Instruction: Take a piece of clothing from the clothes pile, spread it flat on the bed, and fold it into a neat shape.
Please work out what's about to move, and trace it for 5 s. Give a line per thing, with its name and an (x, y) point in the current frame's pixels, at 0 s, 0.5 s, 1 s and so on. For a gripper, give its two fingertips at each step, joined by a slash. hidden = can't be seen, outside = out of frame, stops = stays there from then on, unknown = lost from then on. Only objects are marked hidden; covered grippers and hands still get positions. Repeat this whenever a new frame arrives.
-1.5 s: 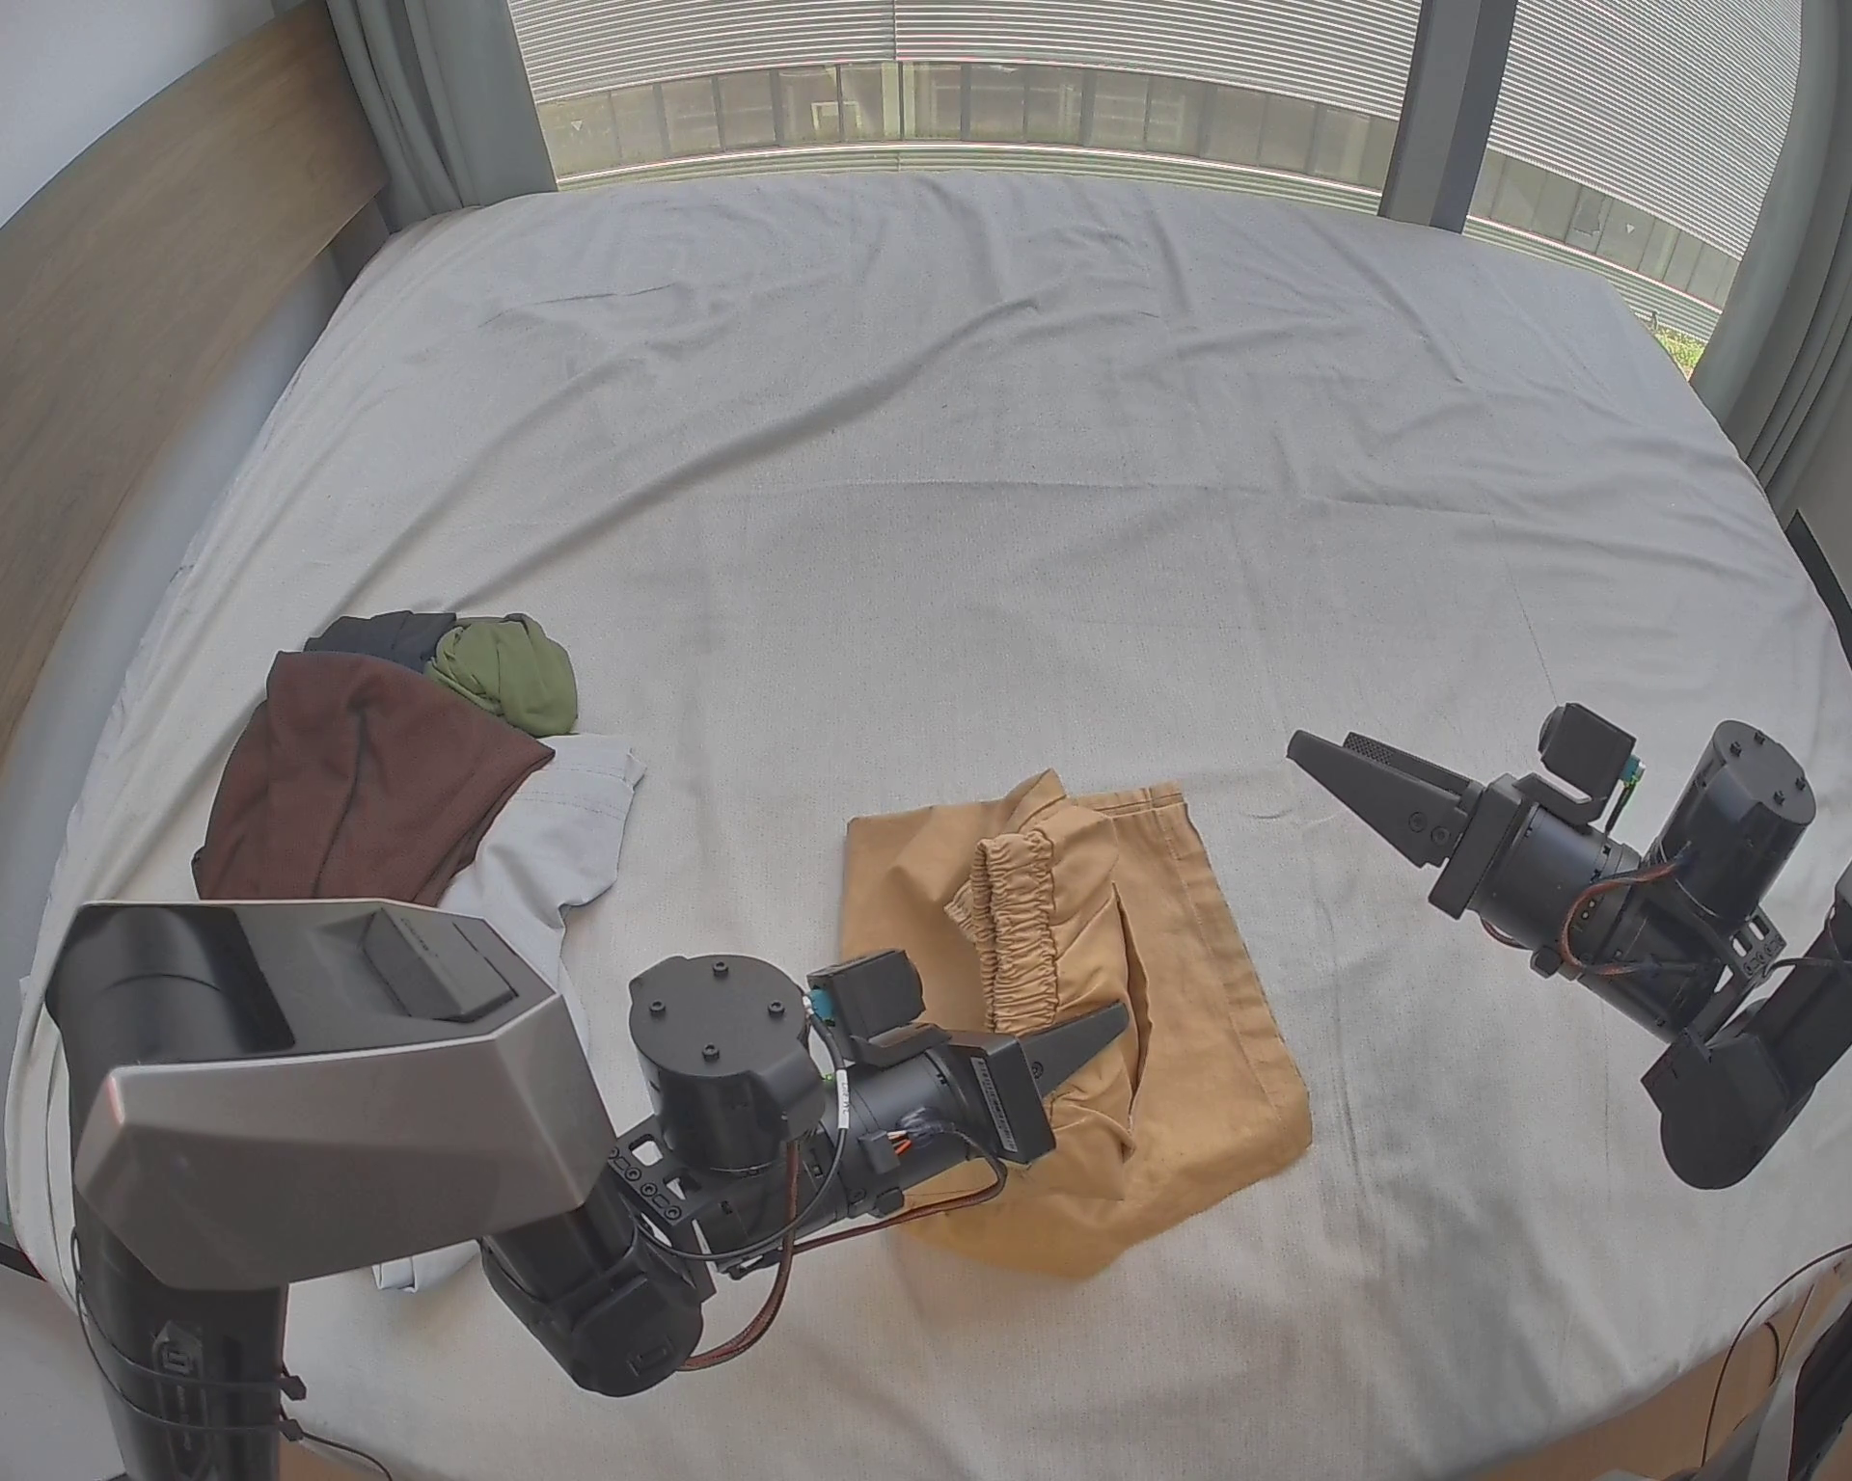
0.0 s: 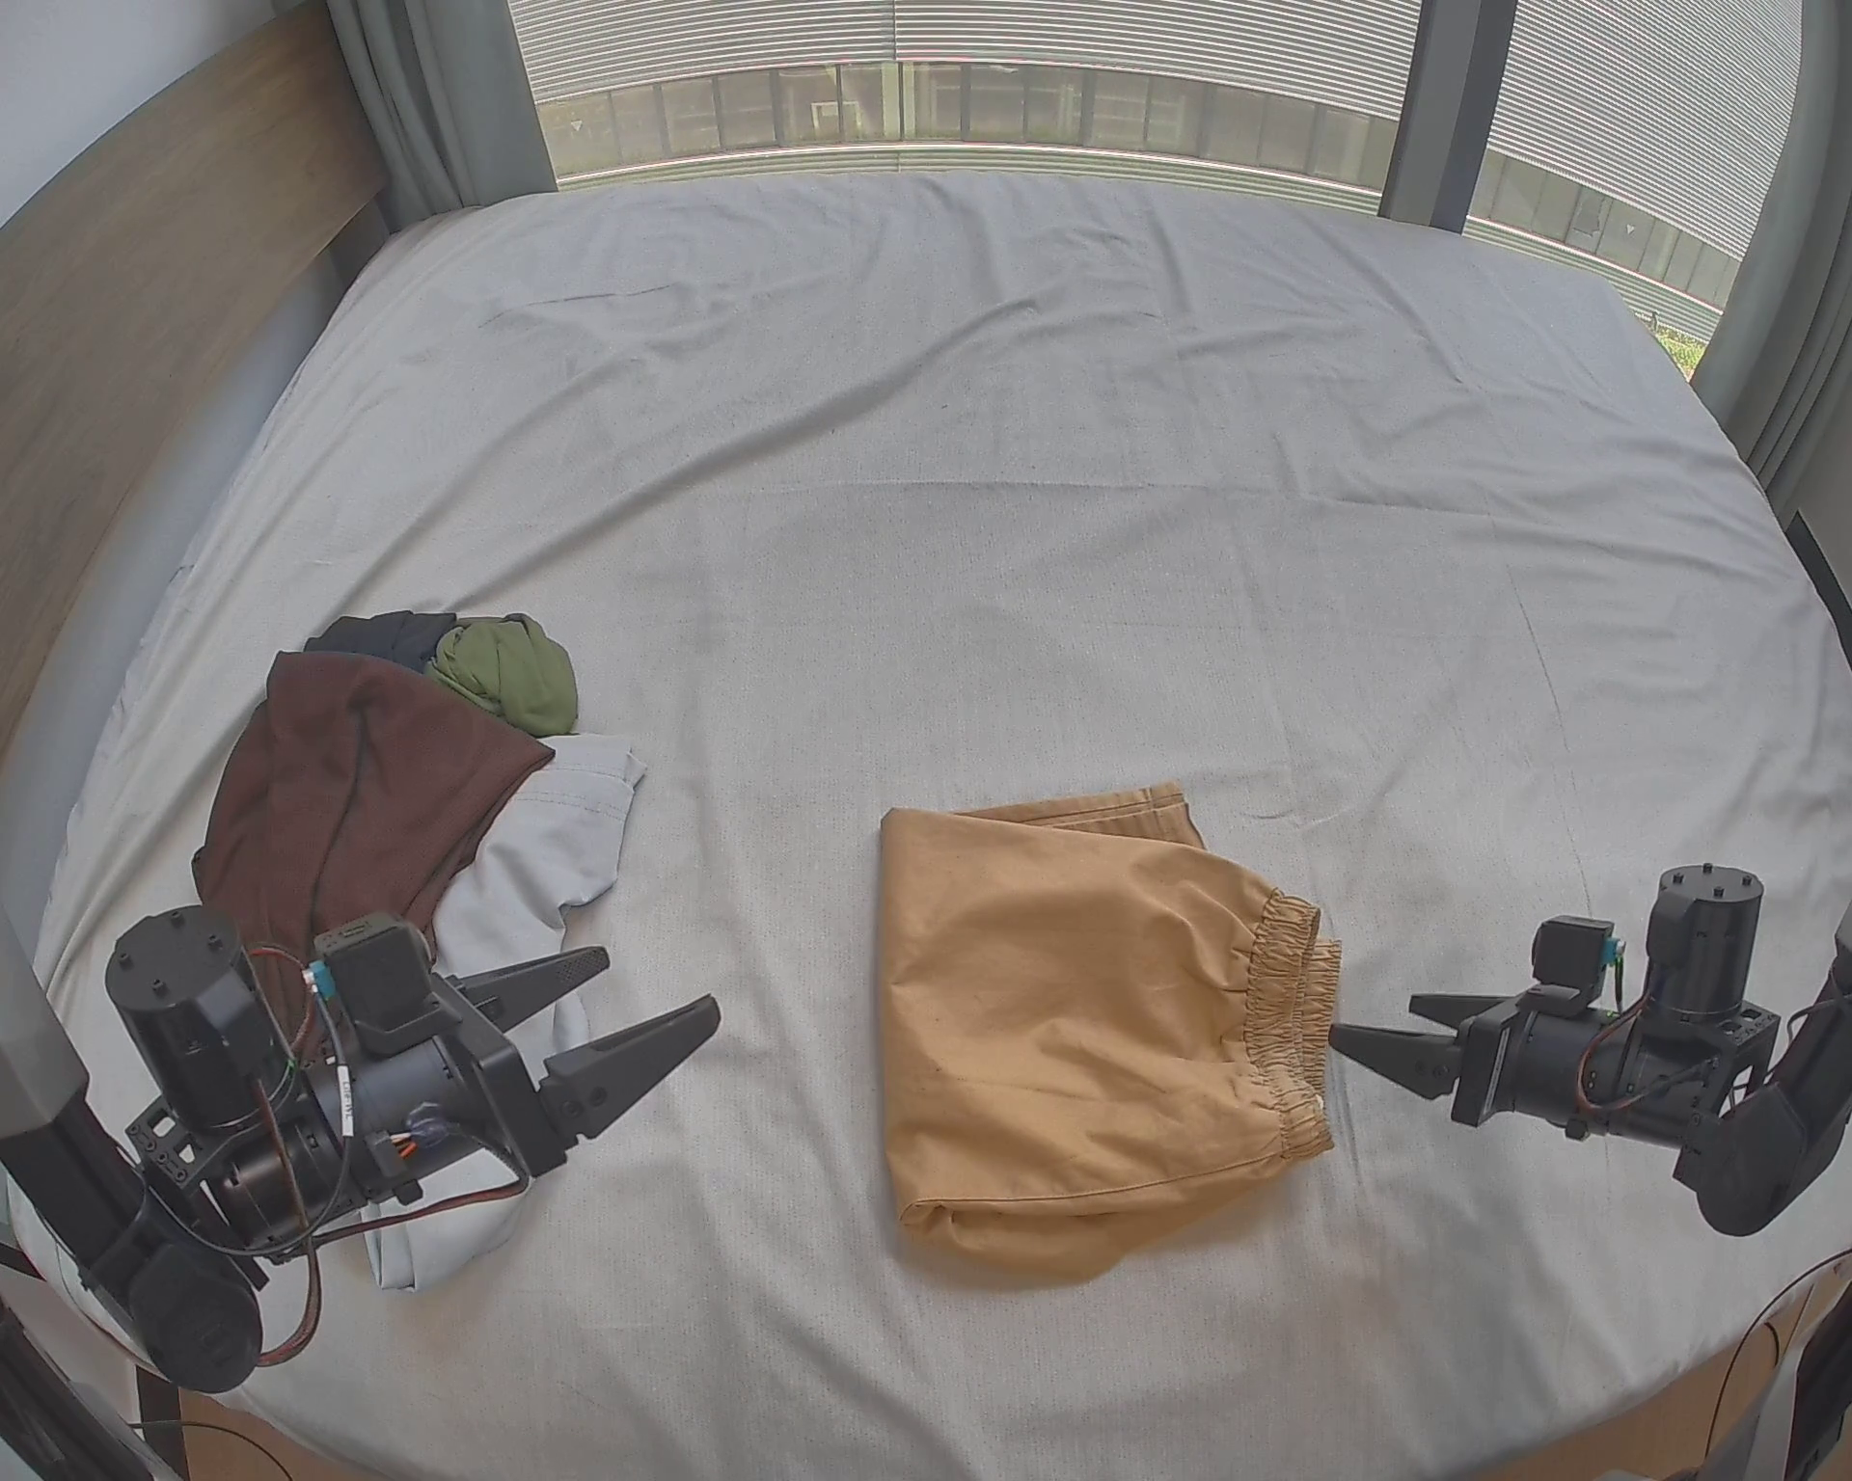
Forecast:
tan trousers: (1088, 1033) (1088, 1033) (1088, 1033) (1090, 1034) (1091, 1036) (1084, 1015) (1078, 944) (1075, 849) (1067, 758) (1047, 674) (1027, 589)
robot's left gripper: (605, 953)/(711, 1008) (583, 986)/(687, 1048) (582, 997)/(686, 1060) (582, 1002)/(685, 1066) (578, 1006)/(681, 1073) (575, 1011)/(677, 1080) (570, 1006)/(673, 1076) (575, 1020)/(678, 1092) stops
robot's right gripper: (1337, 1021)/(1416, 991) (1298, 1128)/(1374, 1095) (1258, 1134)/(1333, 1111) (1206, 1095)/(1274, 1084) (1170, 1123)/(1240, 1110) (1181, 1104)/(1196, 1100) (1168, 942)/(1177, 942) (1170, 775)/(1175, 779) (1160, 644)/(1163, 653) (1121, 538)/(1127, 551) (1093, 474)/(1099, 489)

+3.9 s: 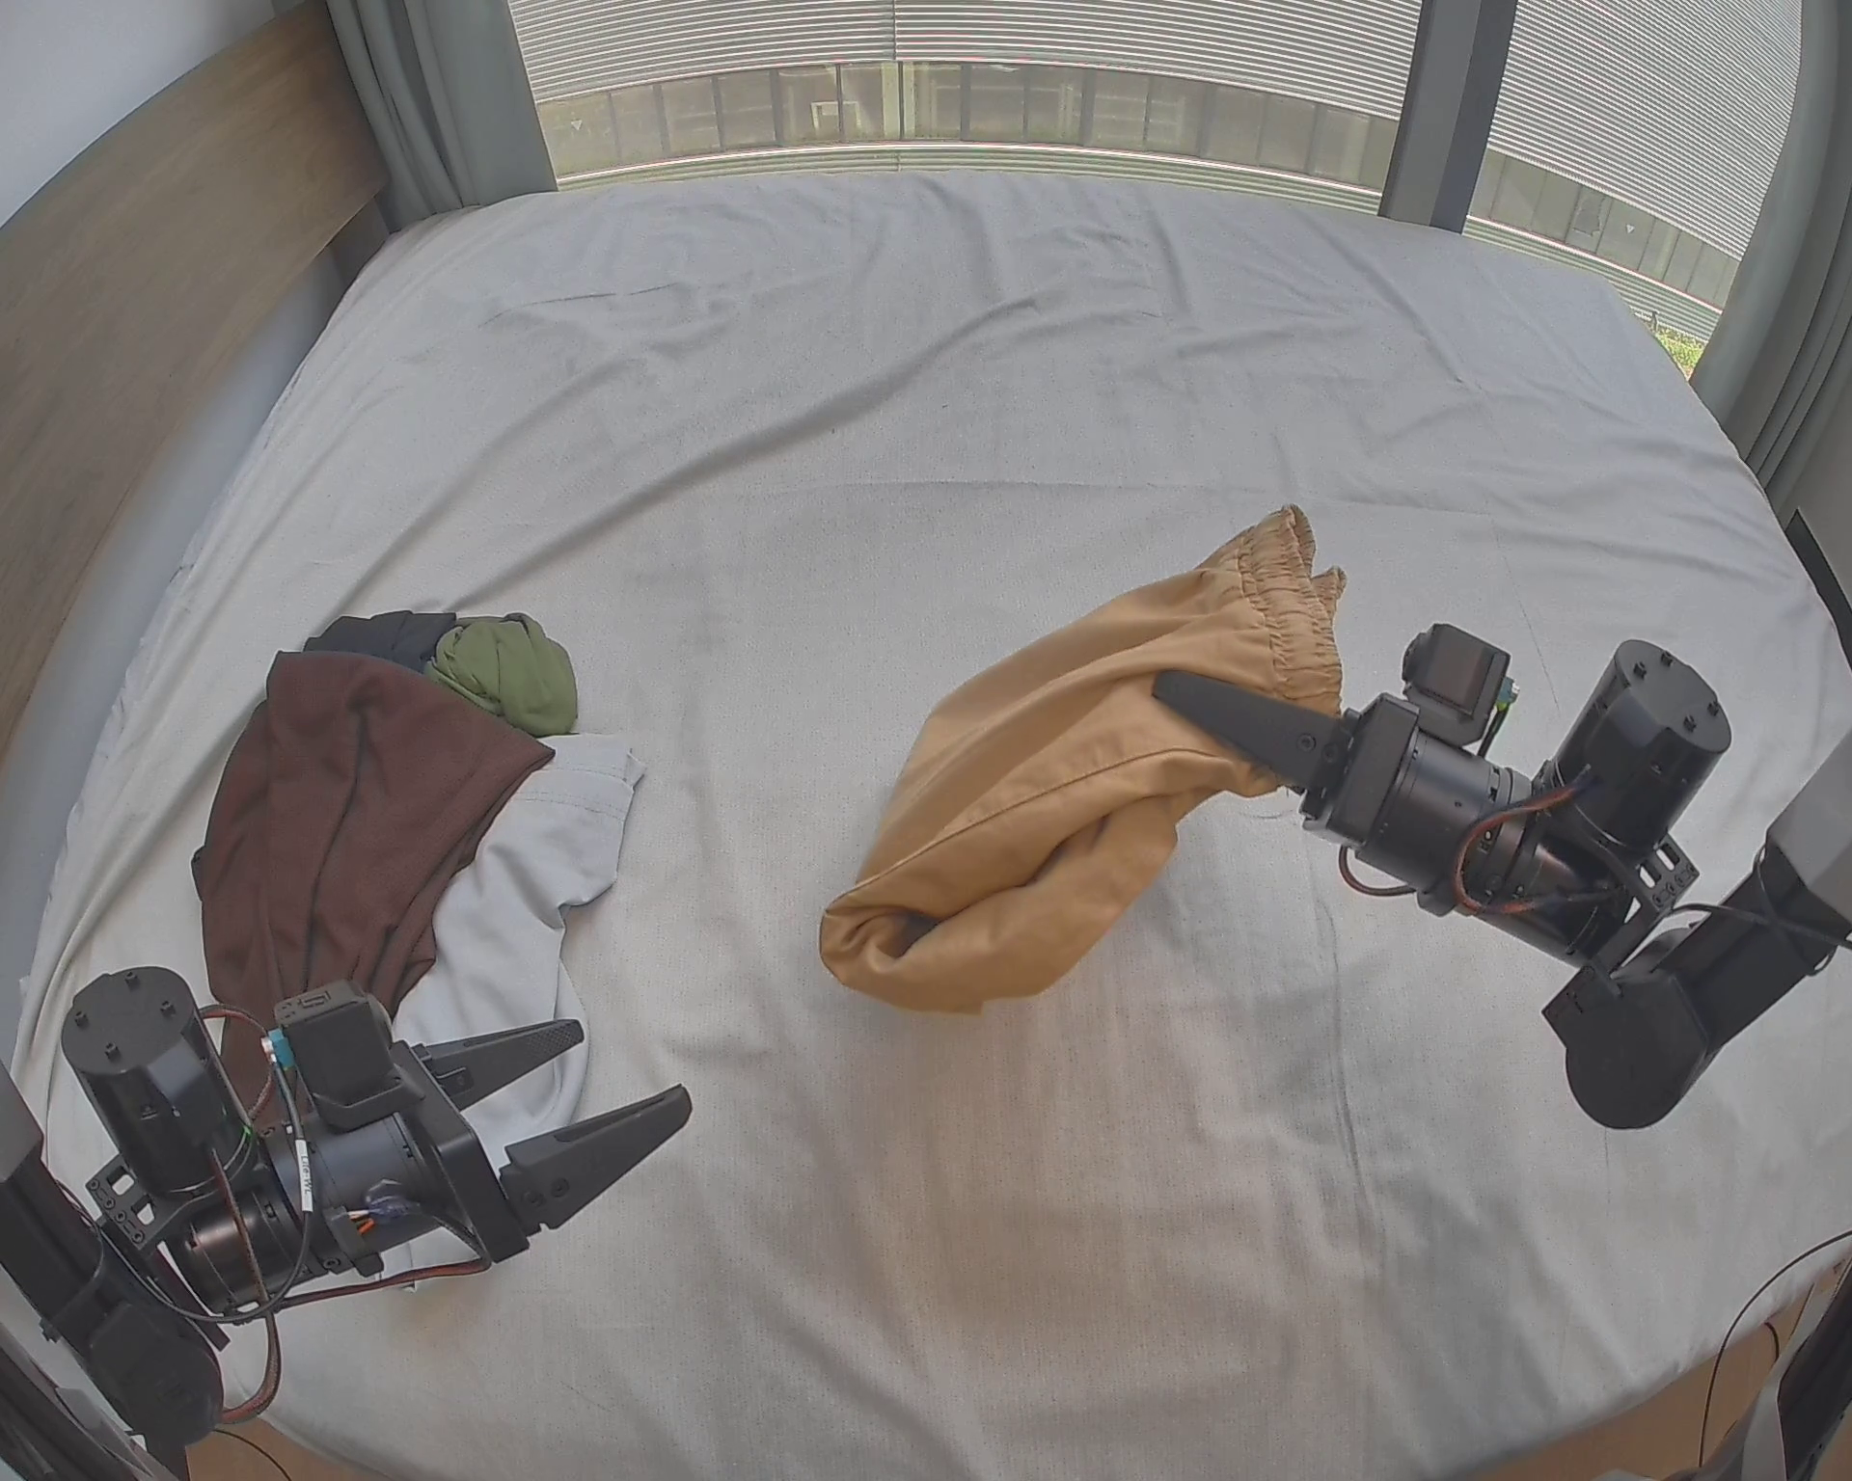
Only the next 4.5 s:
tan trousers: (1071, 775) (1051, 691) (1031, 606) (1007, 532) (999, 612) (1019, 702) (1035, 730) (1040, 741) stops
robot's left gripper: (577, 1027)/(680, 1099) (577, 1031)/(680, 1104) (577, 1032)/(679, 1104) (582, 1034)/(684, 1108) (588, 1037)/(691, 1113) (591, 1038)/(694, 1116) (591, 1038)/(694, 1116) (574, 1012)/(649, 1087) (370, 1098)/(382, 1228) (241, 1232)/(271, 1412)
robot's right gripper: (1166, 674)/(1169, 681) (1131, 546)/(1136, 558) (1099, 484)/(1105, 499) (1076, 410)/(1083, 425) (1053, 538)/(1061, 549) (1131, 702)/(1140, 710) (1119, 732)/(1166, 758) (1282, 824)/(1336, 821) (1609, 804)/(1636, 770) (1808, 1092)/(1800, 979)

